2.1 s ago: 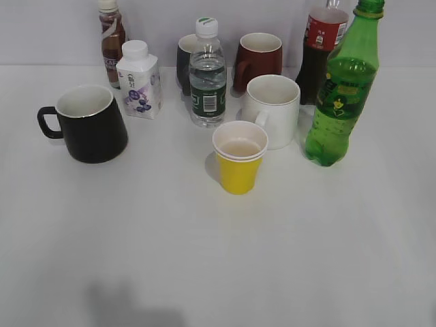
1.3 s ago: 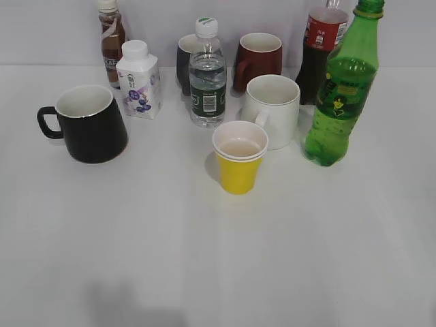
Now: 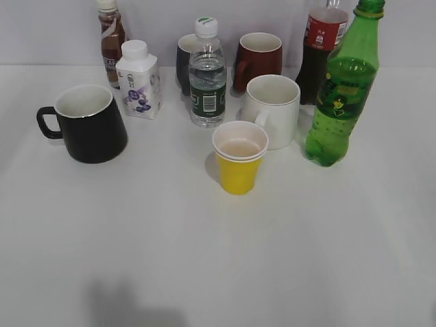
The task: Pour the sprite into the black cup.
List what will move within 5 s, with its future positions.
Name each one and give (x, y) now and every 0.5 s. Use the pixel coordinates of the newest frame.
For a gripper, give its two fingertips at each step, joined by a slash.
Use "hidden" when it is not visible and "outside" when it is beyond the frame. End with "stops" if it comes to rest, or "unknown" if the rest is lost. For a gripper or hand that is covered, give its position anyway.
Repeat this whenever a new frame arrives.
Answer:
black mug: (87, 124) (87, 124) (87, 124) (86, 124) (85, 123) (83, 116) (79, 90) (78, 94) (78, 97) (92, 98) (151, 123)
green Sprite bottle: (345, 84) (345, 84) (345, 84) (345, 84) (345, 84) (345, 84) (345, 84) (345, 84) (345, 84) (332, 64) (308, 35)
robot's left gripper: outside outside/(17, 124) (17, 136)/(42, 137) (37, 120)/(59, 122) (58, 113)/(64, 114) (53, 96)/(57, 96) (47, 69)/(51, 69) (47, 69)/(51, 70) (48, 69)/(52, 70) (48, 58)/(52, 59) (127, 80)/(131, 83)
robot's right gripper: outside outside outside outside outside outside outside (375, 117)/(421, 101) (324, 87)/(365, 80) (311, 79)/(338, 70) (284, 49)/(304, 14)

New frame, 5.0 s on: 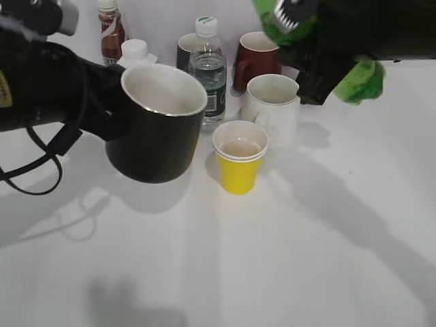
black mug: (151, 123) (163, 123) (167, 128) (167, 127) (169, 133) (168, 135) (171, 133) (164, 114) (127, 96) (94, 110) (91, 131)
green Sprite bottle: (308, 35) (294, 34) (297, 26) (297, 19) (297, 13) (297, 12) (298, 22) (301, 42) (344, 56) (392, 60) (391, 63)
robot's left gripper: (127, 80)/(131, 83) (148, 82)/(151, 84) (144, 81)/(147, 83) (149, 87)/(153, 89) (147, 91)/(151, 93) (146, 92)/(150, 95) (149, 88)/(152, 91) (149, 76)/(152, 79) (95, 68)/(99, 69) (55, 95)/(59, 95) (61, 119)/(64, 119)
robot's right gripper: (284, 49)/(304, 14) (274, 53)/(277, 9) (281, 41)/outside (283, 34)/outside (286, 26)/outside (287, 24)/outside (285, 36)/outside (271, 76)/(280, 36) (336, 42)/(368, 29) (370, 49)/(402, 47) (370, 48)/(403, 46)

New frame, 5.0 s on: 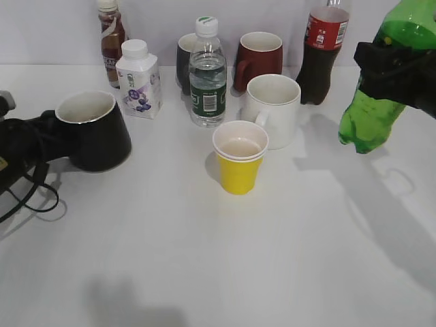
black mug: (91, 131) (90, 139) (87, 147) (84, 146) stops
green Sprite bottle: (391, 63) (388, 70) (380, 86) (381, 82) (377, 83) (377, 85) (376, 93) (372, 99) stops
robot's left gripper: (62, 118)/(65, 118) (44, 139)/(62, 139) (43, 147)/(62, 148) (39, 136)/(59, 136) (33, 145)/(53, 145) (26, 162)/(46, 162) (28, 156)/(48, 158) (20, 140)/(41, 142) outside outside outside
robot's right gripper: (370, 48)/(403, 46) (365, 56)/(398, 54) (353, 77)/(384, 74) (354, 73)/(386, 70) (350, 74)/(381, 70) (350, 74)/(380, 70) (346, 91)/(376, 86) (342, 97)/(383, 89) outside outside outside

